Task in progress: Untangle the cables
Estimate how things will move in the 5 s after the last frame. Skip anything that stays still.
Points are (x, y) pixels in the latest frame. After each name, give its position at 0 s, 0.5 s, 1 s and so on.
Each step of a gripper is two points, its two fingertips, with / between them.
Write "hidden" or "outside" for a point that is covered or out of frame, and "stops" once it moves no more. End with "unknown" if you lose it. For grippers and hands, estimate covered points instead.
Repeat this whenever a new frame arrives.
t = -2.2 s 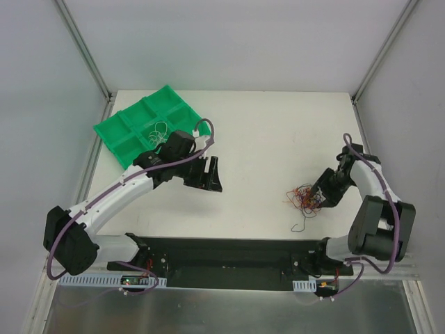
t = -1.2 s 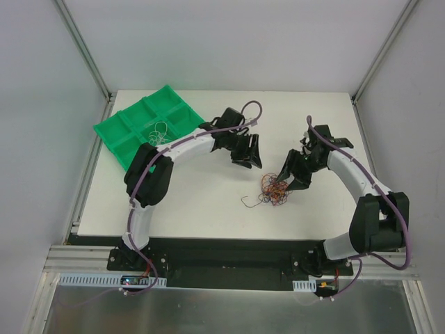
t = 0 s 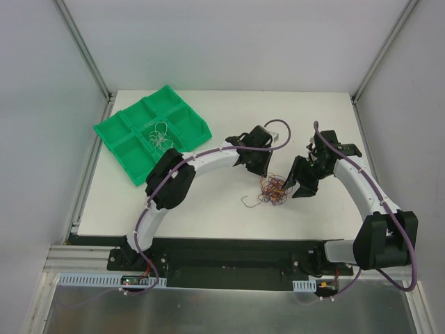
orange cable: (275, 190) (275, 187) (267, 173) (247, 198) (243, 203) stops
black cable: (264, 196) (265, 196) (266, 189) (254, 189) (252, 189) stops
red cable: (275, 189) (275, 188) (268, 178) (256, 177) (255, 177) (255, 178) (255, 179) (255, 179) (255, 179) (255, 178) (264, 159)
blue cable: (275, 190) (275, 189) (268, 180) (259, 180) (257, 180) (257, 180) (257, 180) (257, 180) (257, 180) (257, 181) (267, 175)
multicolored cable tangle: (275, 189) (275, 189) (268, 180) (259, 179) (257, 179) (257, 179) (257, 179) (257, 179) (256, 179) (256, 180) (267, 174)
robot's left gripper: (265, 176)/(267, 176) (271, 171)/(272, 171) (265, 150)/(266, 150) (254, 85)/(255, 86) (238, 130)/(252, 130) (258, 163)/(268, 167) (252, 180)/(264, 179) (253, 176)/(263, 173) (242, 163)/(253, 163) (235, 170)/(247, 171) (233, 182)/(248, 183)
robot's right gripper: (282, 190)/(293, 196) (270, 186)/(282, 193) (276, 189)/(287, 194) (272, 179)/(288, 184) (272, 172)/(287, 177) (286, 186)/(302, 194) (283, 189)/(297, 198) (280, 184)/(293, 193) (259, 182)/(264, 194) (256, 174)/(256, 174) (265, 134)/(265, 134)

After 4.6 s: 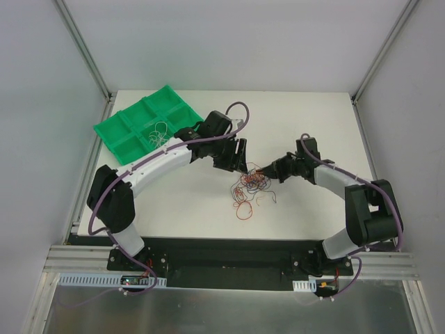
red cable: (255, 178) (266, 157) (279, 111) (283, 112) (280, 114) (280, 111) (284, 118) (290, 102) (280, 107) (284, 132) (296, 178)
blue cable: (257, 181) (269, 174) (268, 136) (276, 152) (273, 148) (272, 148) (278, 162) (291, 144) (276, 154) (270, 168) (275, 181)
multicolored cable tangle: (256, 180) (269, 173) (268, 135) (276, 151) (273, 147) (272, 148) (278, 161) (291, 144) (276, 153) (265, 160) (265, 159)
robot's left gripper: (234, 170)/(247, 172) (234, 182)/(249, 182) (244, 179)/(250, 179) (241, 147)/(253, 151) (270, 135)/(278, 142) (262, 140)/(272, 147) (271, 147)/(278, 151) (280, 153)/(284, 155) (275, 153)/(275, 153) (247, 155)/(248, 155) (235, 180)/(243, 181)
robot's right gripper: (257, 171)/(257, 171) (267, 127)/(267, 127) (297, 70)/(297, 70) (291, 77)/(291, 77) (292, 76)/(292, 76) (294, 67)/(294, 67) (294, 63)/(294, 63) (297, 46)/(297, 46) (305, 20)/(305, 20) (298, 98)/(298, 98) (306, 163)/(309, 164)

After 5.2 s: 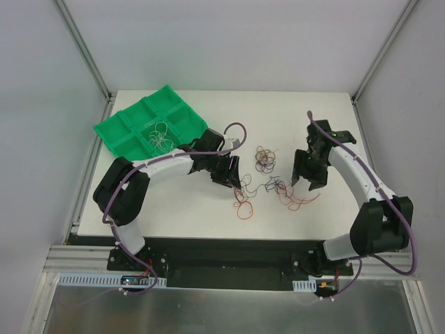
orange cable: (243, 203) (243, 203) (243, 197) (244, 186) (258, 143) (275, 120) (290, 130) (286, 124) (283, 118) (285, 117) (286, 115)
black cable: (251, 189) (251, 189) (249, 187) (244, 187) (225, 194) (235, 205) (285, 203) (286, 195) stops
red cable: (296, 196) (287, 193) stops
robot's left gripper: (233, 186)/(241, 187) (222, 189)/(230, 190) (220, 190)/(229, 191) (236, 186)/(245, 186) (238, 189)/(245, 190) (236, 187)/(244, 188) (231, 158)/(241, 161) (247, 165)/(255, 173) (269, 184)/(273, 192) (275, 180)/(281, 185) (278, 182)/(280, 183)
robot's right gripper: (293, 185)/(309, 189) (249, 203)/(262, 201) (251, 204)/(251, 204) (251, 184)/(251, 184) (280, 87)/(280, 87) (315, 56)/(315, 56) (305, 70)/(305, 70) (301, 65)/(301, 65) (297, 59)/(297, 59) (298, 58)/(298, 58) (303, 56)/(303, 56)

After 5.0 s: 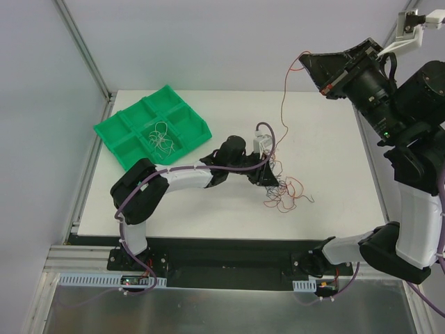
orange cable: (286, 115) (288, 111) (301, 87) (287, 106) (263, 123) (246, 136) (245, 128) (172, 139) (141, 153) (139, 159) (138, 158)
black cable: (284, 193) (284, 193) (270, 195) (257, 194) stops
red cable: (285, 193) (285, 193) (284, 190) (278, 189) stops
robot's left gripper: (277, 182)/(280, 184) (274, 186)/(277, 189) (255, 190)/(256, 190) (231, 189)/(237, 191) (227, 151)/(235, 160) (243, 137)/(249, 148) (249, 146)/(249, 147) (178, 125)/(179, 125) (142, 136)/(143, 135) (141, 144)/(141, 143) (133, 125)/(134, 125)
robot's right gripper: (304, 55)/(304, 55) (309, 51)/(309, 51) (325, 42)/(325, 42) (313, 52)/(313, 52) (263, 95)/(263, 95) (260, 93)/(260, 93) (263, 98)/(263, 98) (268, 142)/(286, 145) (278, 147)/(296, 151) (286, 149)/(303, 154) (285, 148)/(302, 154)

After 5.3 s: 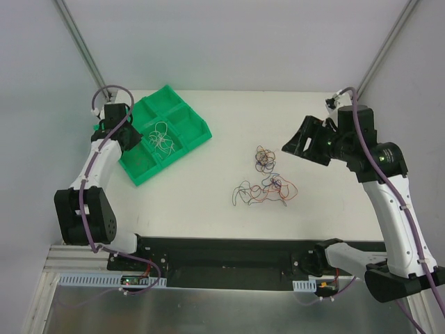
black cable: (255, 193) (255, 193) (255, 193) (255, 193) (255, 193) (254, 191) (252, 188) (211, 130) (180, 92) (180, 108) (183, 117)
red cable: (277, 189) (277, 189) (277, 189) (277, 189) (277, 189) (277, 189) (277, 189) (283, 190) (290, 190) stops
blue cable: (273, 183) (273, 183) (273, 183) (273, 183) (273, 183) (273, 183) (273, 183) (278, 184) (284, 184) stops
robot's left gripper: (137, 141)/(137, 141) (144, 151)/(145, 150) (143, 154)/(146, 151) (131, 152)/(140, 143) (225, 177)/(236, 179) (235, 198)/(240, 199) (240, 186)/(240, 186) (204, 129)/(205, 129) (181, 94)/(182, 94) (171, 101)/(171, 101) (178, 109)/(178, 109)
robot's right gripper: (284, 148)/(301, 154) (284, 149)/(300, 155) (285, 149)/(301, 155) (277, 153)/(290, 159) (257, 180)/(270, 183) (260, 186)/(273, 189) (256, 186)/(260, 187) (269, 196)/(273, 197) (266, 179)/(275, 181) (271, 169)/(287, 171) (281, 170)/(297, 173)

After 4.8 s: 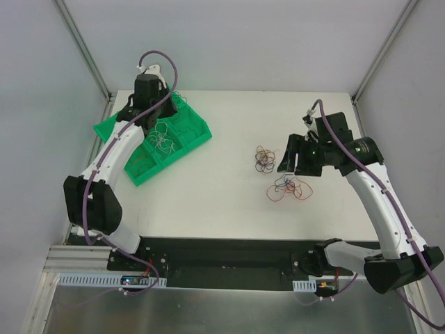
black cable: (181, 114) (185, 120) (187, 124) stops
red cable: (290, 190) (290, 190) (290, 190) (290, 190) (290, 190) (290, 188) (295, 183) (292, 145) (288, 126) (285, 109) (286, 111)
blue cable: (285, 183) (285, 183) (285, 183) (285, 183) (285, 183) (285, 179) (286, 176) (296, 165) (282, 166) (283, 142) (284, 161)
robot's left gripper: (175, 106)/(175, 106) (181, 114)/(182, 114) (185, 123)/(186, 123) (177, 114)/(187, 108) (217, 178)/(226, 177) (210, 179)/(219, 180) (211, 179)/(221, 180) (215, 168)/(225, 169) (203, 148)/(215, 149) (238, 144)/(248, 149) (262, 138)/(271, 146)
robot's right gripper: (279, 170)/(295, 172) (283, 173)/(299, 176) (284, 176)/(301, 179) (283, 175)/(299, 179) (278, 183)/(291, 190) (280, 190)/(284, 194) (289, 185)/(289, 185) (295, 139)/(295, 139) (297, 95)/(297, 95) (282, 102)/(282, 102) (284, 80)/(284, 80)

